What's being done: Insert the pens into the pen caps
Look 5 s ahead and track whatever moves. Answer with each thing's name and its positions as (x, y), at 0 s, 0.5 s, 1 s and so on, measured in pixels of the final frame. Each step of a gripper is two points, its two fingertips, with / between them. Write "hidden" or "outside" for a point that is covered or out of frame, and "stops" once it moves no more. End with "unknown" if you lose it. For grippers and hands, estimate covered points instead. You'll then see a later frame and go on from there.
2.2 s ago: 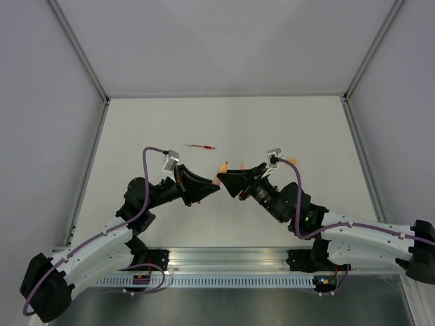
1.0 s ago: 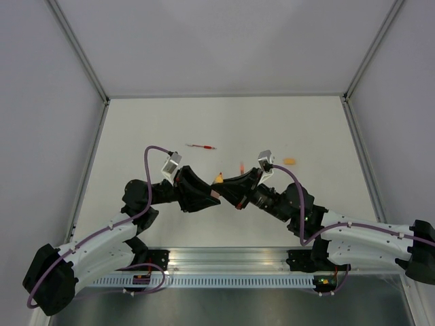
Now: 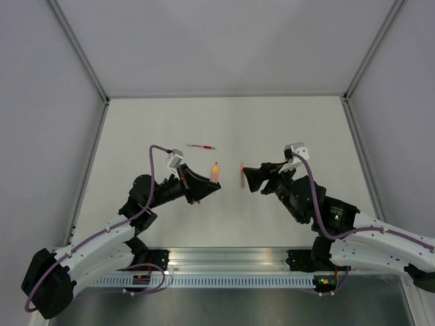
thick orange highlighter body: (214, 176) (201, 169) (202, 170) (201, 169) (202, 170) (201, 170) (201, 170) (203, 170) (208, 170) stops
orange highlighter cap: (290, 161) (290, 161) (290, 161) hidden hidden hidden hidden hidden hidden (223, 139) (218, 144)
robot's left gripper: (220, 184)/(220, 184) (207, 174)/(208, 175) (208, 176)/(209, 176) (207, 176)/(207, 176) (208, 177)/(208, 177) (207, 176)/(208, 177) (207, 176)/(207, 177) (208, 177)/(209, 177) (213, 178)/(214, 179) stops
robot's right gripper: (244, 167)/(261, 163) (289, 126)/(307, 124) (282, 150)/(292, 138) (287, 164)/(292, 153) (288, 168)/(293, 156) (288, 167)/(292, 159) (289, 163)/(290, 160) (275, 139)/(278, 136) (241, 133)/(246, 133) (220, 141)/(225, 141) (214, 145)/(219, 145)

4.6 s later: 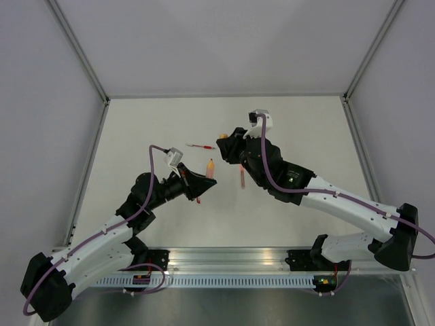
thick orange highlighter body: (209, 172) (210, 172) (210, 173) (209, 175) (208, 175) (208, 173) (210, 175) (212, 182) (213, 189) (212, 193) (212, 193)
orange highlighter cap: (223, 139) (217, 146) (212, 153) (212, 159) (211, 162) (211, 161) (212, 162) (215, 170) (215, 180) (213, 186) (213, 186)
robot's left gripper: (215, 179)/(215, 180) (215, 180)/(216, 181) (216, 182)/(216, 183) (215, 184)/(215, 185) (214, 183)/(214, 184) (213, 186)/(214, 187) (214, 181)/(214, 182) (219, 190)/(219, 190) (218, 199)/(218, 200) stops
robot's right gripper: (219, 140)/(224, 140) (212, 146)/(217, 146) (208, 155)/(213, 154) (210, 159)/(215, 159) (207, 163)/(213, 162) (206, 167)/(213, 166) (205, 174)/(226, 169) (210, 184)/(227, 166) (211, 177)/(221, 164) (205, 178)/(206, 176) (204, 177)/(206, 173)

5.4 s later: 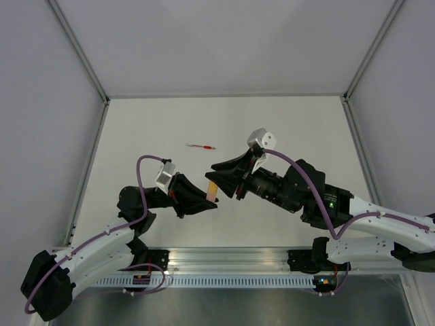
thick orange highlighter body: (212, 193) (212, 198) (211, 202) (211, 205) (211, 208) (212, 204) (214, 188) (218, 169) (222, 169) (226, 172) (228, 175)
orange highlighter cap: (213, 185) (213, 190) (213, 195) (213, 199) (213, 201) (213, 196) (215, 178) (218, 160) (222, 161) (226, 164) (228, 166)
robot's left gripper: (218, 202)/(217, 203) (217, 203)/(217, 204) (216, 212)/(216, 213) (216, 214)/(215, 215) (216, 217)/(215, 218) (216, 218)/(215, 219) (220, 199)/(220, 200) (224, 175)/(225, 176) (224, 178)/(225, 178) (226, 180)/(231, 179) (223, 180)/(230, 178)
robot's right gripper: (206, 173)/(211, 166) (200, 176)/(202, 172) (202, 181)/(202, 181) (200, 184)/(200, 184) (201, 188)/(201, 188) (201, 191)/(201, 191) (230, 165)/(230, 165) (257, 155)/(257, 155) (253, 169)/(253, 169) stops

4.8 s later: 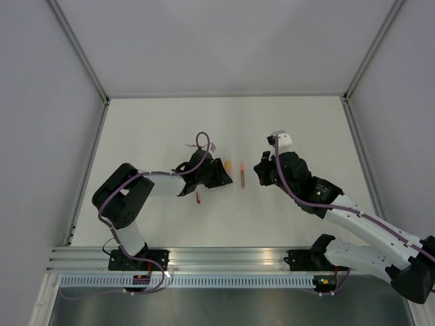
thin red pen: (201, 146) (201, 146) (201, 146) (201, 146) (202, 147) (201, 150) (202, 160) (200, 147) (191, 160) (173, 159) (166, 159)
robot's left gripper: (225, 182)/(232, 180) (219, 145)/(229, 147) (202, 140)/(211, 146) (197, 143)/(205, 150) (200, 147)/(203, 150) (200, 153)/(200, 153) (201, 161)/(201, 161) (200, 150)/(200, 150) (192, 163)/(192, 163) (170, 161)/(170, 161) (168, 162)/(168, 162)
robot's right gripper: (255, 167)/(255, 167) (252, 170)/(252, 170) (253, 169)/(254, 168) (253, 168)/(255, 168) (253, 169)/(255, 168) (254, 168)/(255, 168) (250, 171)/(255, 169) (234, 183)/(240, 181) (216, 186)/(221, 184) (199, 196)/(199, 196) (192, 206)/(192, 206)

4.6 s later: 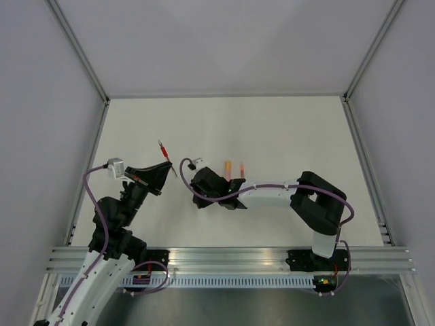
robot's right gripper: (194, 200)/(194, 200) (194, 206)/(194, 206) (199, 199)/(199, 199) (208, 191)/(208, 191) (211, 197)/(211, 197) (220, 190)/(220, 190) (221, 188)/(221, 188) (212, 198)/(212, 198) (213, 195)/(213, 195) (215, 188)/(215, 188) (209, 178)/(209, 178)

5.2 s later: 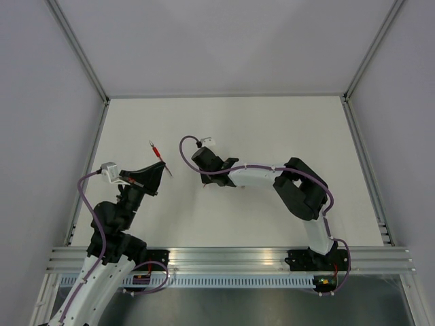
thin red pen: (160, 159) (159, 159) (158, 160) (157, 161) (157, 162) (157, 163) (155, 166) stops
small red pen cap: (207, 183) (207, 183) (205, 184) (198, 191) (196, 192) (196, 192) (196, 192) (196, 192) (196, 192) hidden (200, 184)
robot's left gripper: (163, 161)/(163, 161) (161, 161)/(161, 161) (160, 163)/(160, 163) (159, 163)/(159, 163) (159, 163)/(159, 163) (158, 166)/(158, 166) stops
robot's right gripper: (206, 176)/(208, 175) (206, 176)/(213, 176) (202, 174)/(208, 176) (205, 177)/(210, 179) (202, 178)/(209, 178) (201, 171)/(206, 163) (195, 188)/(195, 178) (194, 195)/(193, 185) (196, 196)/(195, 189) (194, 190)/(194, 189) (200, 187)/(200, 186)

